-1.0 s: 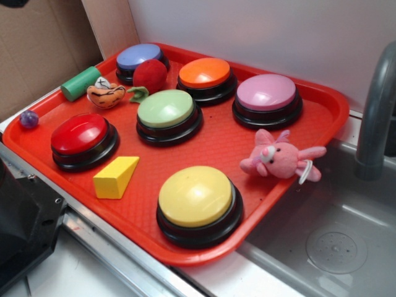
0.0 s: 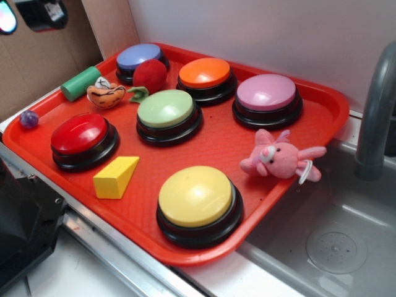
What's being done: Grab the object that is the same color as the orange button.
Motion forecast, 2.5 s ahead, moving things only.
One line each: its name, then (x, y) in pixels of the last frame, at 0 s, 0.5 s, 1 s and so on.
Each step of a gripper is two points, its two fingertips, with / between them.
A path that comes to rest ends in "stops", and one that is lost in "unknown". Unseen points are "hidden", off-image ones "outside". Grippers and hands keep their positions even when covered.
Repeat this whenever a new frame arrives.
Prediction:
orange tiger plush toy: (106, 94) (106, 94) (106, 94) (108, 93) (108, 91) (100, 81)
robot's right gripper: (14, 33)/(54, 28) (43, 60)/(87, 46) (74, 86)/(114, 71) (88, 104)/(126, 90) (95, 102)/(121, 92) (94, 77)/(116, 73)

